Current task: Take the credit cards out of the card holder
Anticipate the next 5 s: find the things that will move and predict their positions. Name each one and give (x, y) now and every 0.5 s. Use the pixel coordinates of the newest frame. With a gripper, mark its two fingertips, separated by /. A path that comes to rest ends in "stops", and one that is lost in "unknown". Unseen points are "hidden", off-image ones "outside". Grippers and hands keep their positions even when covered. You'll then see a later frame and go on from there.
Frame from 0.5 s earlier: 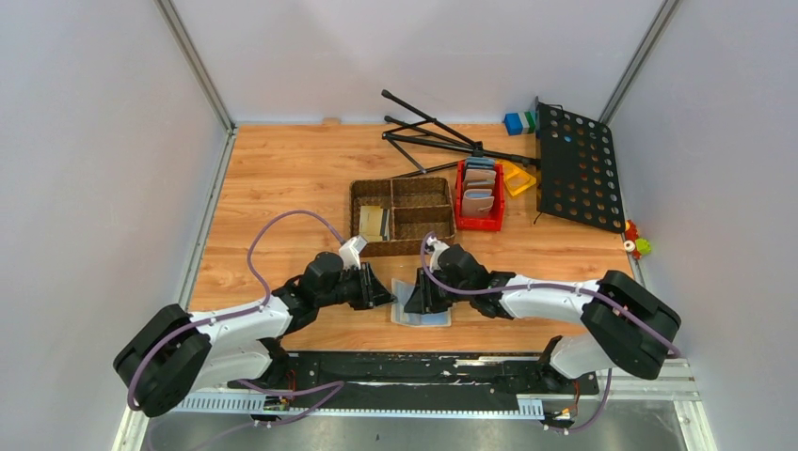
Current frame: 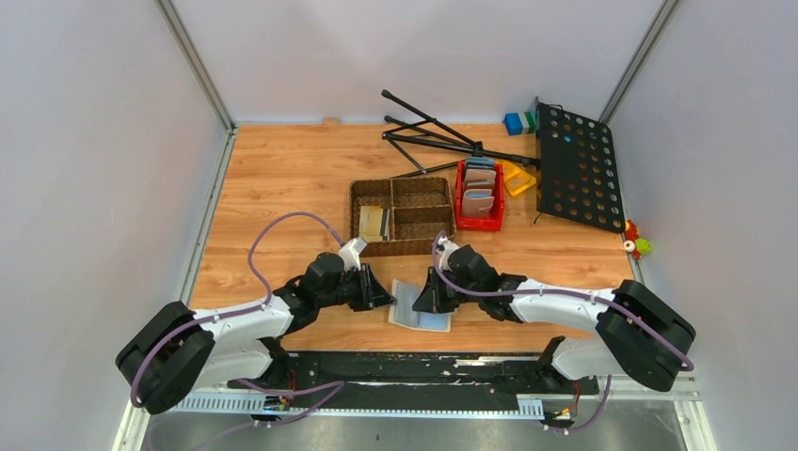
robot's left gripper: (394, 300)/(395, 300) (394, 303)/(396, 303) (399, 302)/(399, 302) (400, 300)/(400, 300) (390, 301)/(390, 301) (358, 290)/(381, 290) (366, 303)/(385, 302) (388, 311)/(404, 310) (398, 314)/(408, 312) (406, 305)/(411, 302) (411, 311)/(416, 308)
robot's right gripper: (414, 306)/(415, 306) (425, 314)/(430, 314) (429, 310)/(448, 308) (425, 311)/(441, 307) (420, 306)/(434, 303) (441, 303)/(456, 301) (448, 308)/(464, 307) (454, 312)/(472, 312) (453, 312)/(459, 312) stops

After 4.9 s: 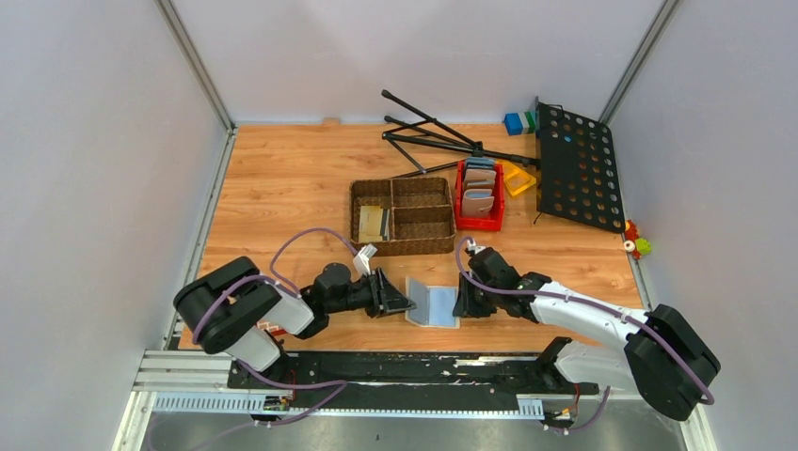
robot's right gripper: (454, 313)/(459, 313) (449, 314)/(461, 313) (441, 311)/(460, 309) (439, 313)/(450, 312) (438, 313)/(445, 313) (436, 308)/(447, 307) (429, 304)/(450, 300) (422, 303)/(441, 298) (430, 303)/(440, 300) (433, 303)/(458, 297) (436, 304)/(468, 297)

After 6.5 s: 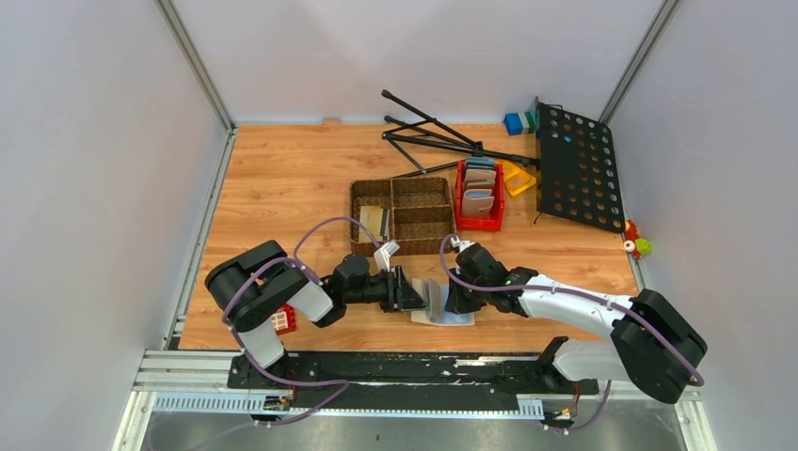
blue-lined card holder: (443, 304) (443, 301) (443, 299) (444, 296) (444, 294) (445, 291) (448, 285) (442, 284) (427, 281) (411, 286) (397, 296)
gold credit card: hidden hidden hidden (434, 293) (434, 291) (434, 288) (436, 283) (438, 283) (440, 281) (433, 269) (408, 232)
robot's left gripper: (424, 307)/(430, 306) (421, 305)/(429, 305) (426, 306)/(426, 306) (425, 302)/(425, 302) (425, 297)/(425, 297) (424, 296)/(424, 296) (425, 292)/(425, 292) (416, 289)/(416, 289) (406, 285)/(406, 285) (393, 289)/(393, 289) (375, 301)/(375, 301)
robot's right gripper: (446, 308)/(448, 308) (444, 311)/(446, 311) (444, 312)/(445, 312) (443, 299)/(451, 298) (439, 296)/(445, 297) (441, 296)/(443, 297) (439, 290)/(439, 290) (441, 291)/(441, 291) (444, 288)/(444, 288) (440, 279)/(441, 279) (411, 234)/(412, 234)

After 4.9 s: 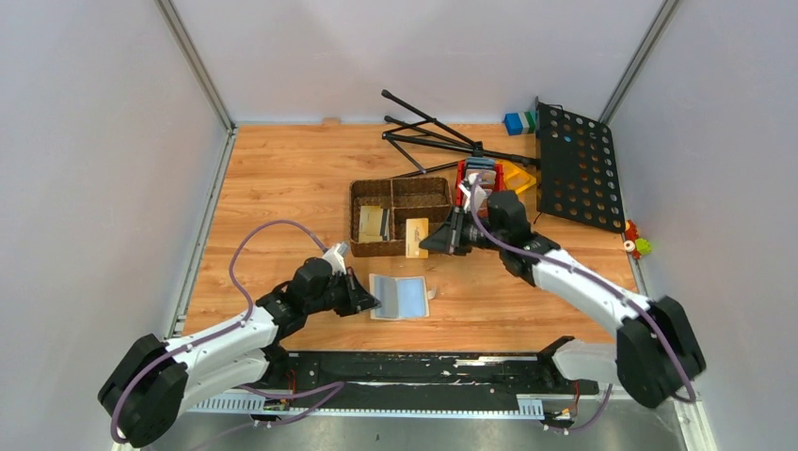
blue-lined card holder: (399, 298) (391, 292) (388, 291) (398, 298) (407, 301) (413, 301) (419, 304) (421, 303) (422, 303) (424, 305) (428, 305)
gold credit card: (416, 238) (384, 216) (371, 229) stops
robot's left gripper: (379, 302)/(379, 302) (369, 298)/(369, 298) (366, 297)/(366, 297) (375, 304)/(375, 304) (386, 306)/(386, 306) (392, 306)/(392, 306) (399, 307)/(399, 307) (401, 306)/(401, 306) (403, 306)/(403, 306) (406, 308)/(408, 308) (409, 307)/(412, 308)
robot's right gripper: (421, 243)/(422, 243) (387, 220)/(388, 220) (375, 217)/(390, 217) (401, 230)/(426, 221) (428, 268)/(452, 257) (432, 289)/(454, 280) (421, 309)/(440, 302) (422, 312)/(439, 308) (423, 310)/(435, 309) stops

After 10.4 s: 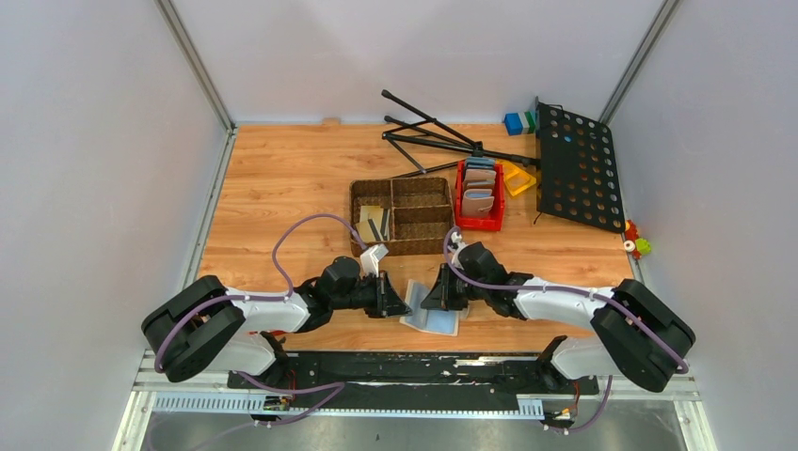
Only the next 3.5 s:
robot's right gripper: (422, 304)/(423, 304) (427, 305)/(427, 306) (428, 308)/(436, 310) (417, 295)/(439, 298) (411, 293)/(435, 294) (436, 296)/(455, 297) (422, 293)/(431, 293) (425, 304)/(427, 305)

